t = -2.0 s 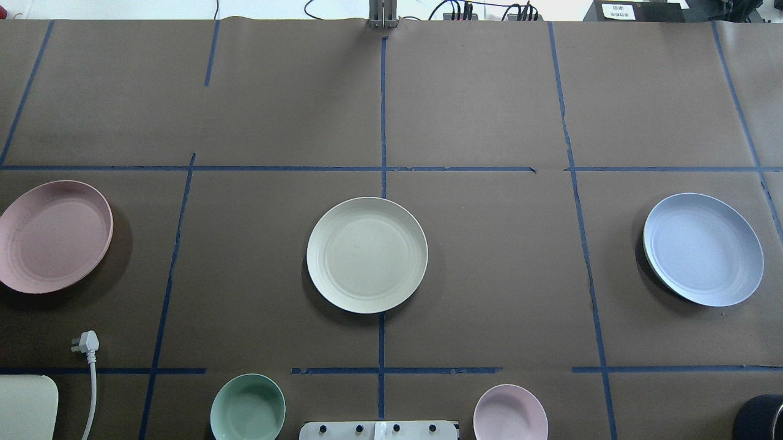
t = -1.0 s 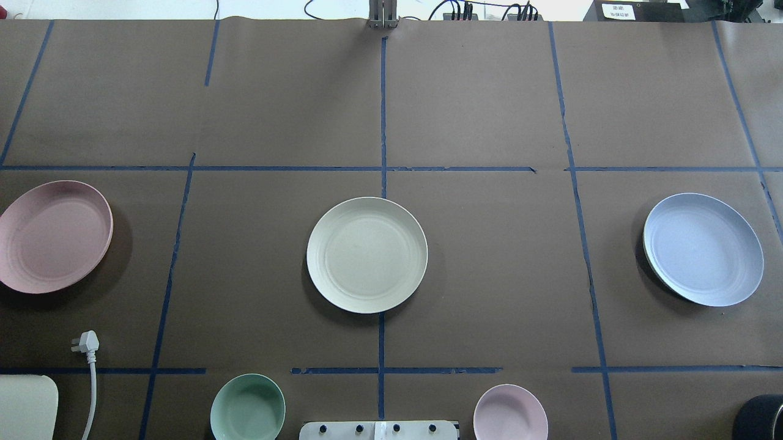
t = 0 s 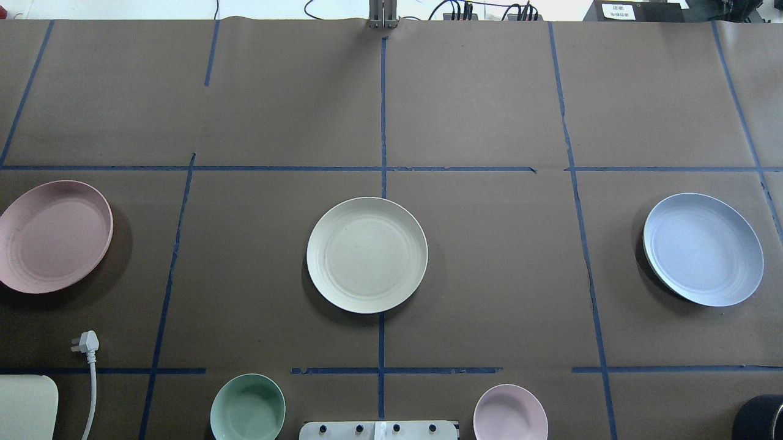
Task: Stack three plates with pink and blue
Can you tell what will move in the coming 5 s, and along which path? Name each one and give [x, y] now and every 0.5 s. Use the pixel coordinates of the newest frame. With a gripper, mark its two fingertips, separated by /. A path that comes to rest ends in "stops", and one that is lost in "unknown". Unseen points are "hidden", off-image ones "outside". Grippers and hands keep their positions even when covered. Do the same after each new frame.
pink plate: [53, 237] [53, 237] [53, 237] [53, 237] [53, 237] [54, 238] [43, 244] [63, 201] [139, 196] [242, 223] [345, 249]
robot's left gripper: outside outside outside outside outside/[14, 253] outside/[8, 256] outside outside [111, 185]/[113, 183] [259, 236]/[262, 235] [303, 275]/[305, 274]

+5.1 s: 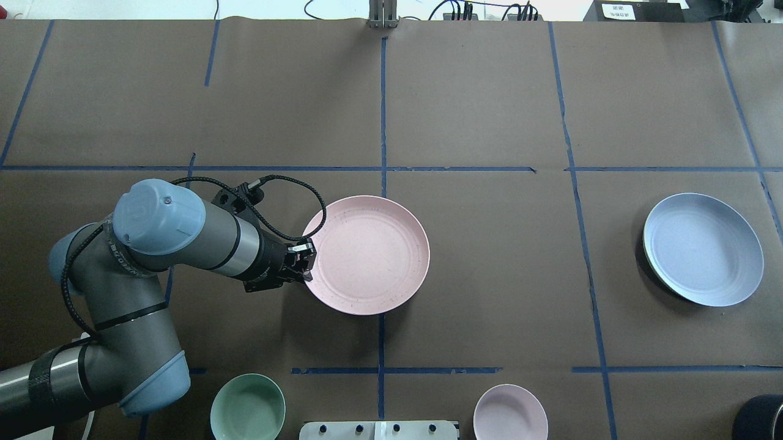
blue plate: [703, 249] [703, 249] [703, 249] [703, 249] [703, 249] [703, 249] [697, 247] [690, 223] [664, 168] [597, 145] [481, 177]
robot's left gripper: [305, 277]/[307, 276] [305, 279]/[309, 277] [283, 276]/[320, 254] [260, 258]/[305, 230] [253, 251]/[298, 222] [249, 247]/[294, 217] [244, 243]/[290, 214] [192, 235]/[240, 215] [88, 214]/[139, 208] [16, 202]/[66, 207] outside/[10, 199]
robot's right gripper: outside outside [758, 195]/outside [740, 217]/[780, 217] [740, 239]/[780, 238] [742, 246]/[771, 245] [750, 245]/[753, 244] [747, 217]/[750, 217] [723, 172]/[725, 172] [658, 147]/[660, 147] [539, 179]/[541, 180]

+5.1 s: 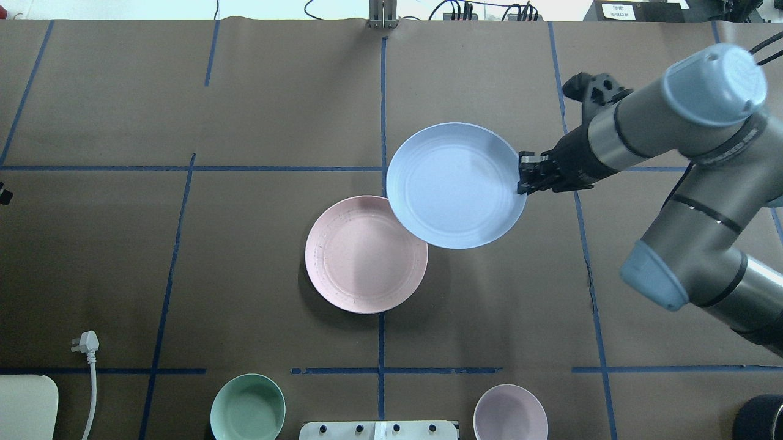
blue plate: [456, 185] [395, 233] [378, 245] [368, 251] stops
robot's left gripper: outside/[5, 198] outside outside outside outside outside outside outside outside stops
robot's right gripper: [519, 191]/[521, 191] [455, 239]/[457, 239] [433, 244]/[435, 244] [421, 244]/[433, 245] [433, 211]/[477, 218] [561, 156]/[610, 149] [711, 127]/[755, 116] outside outside outside outside

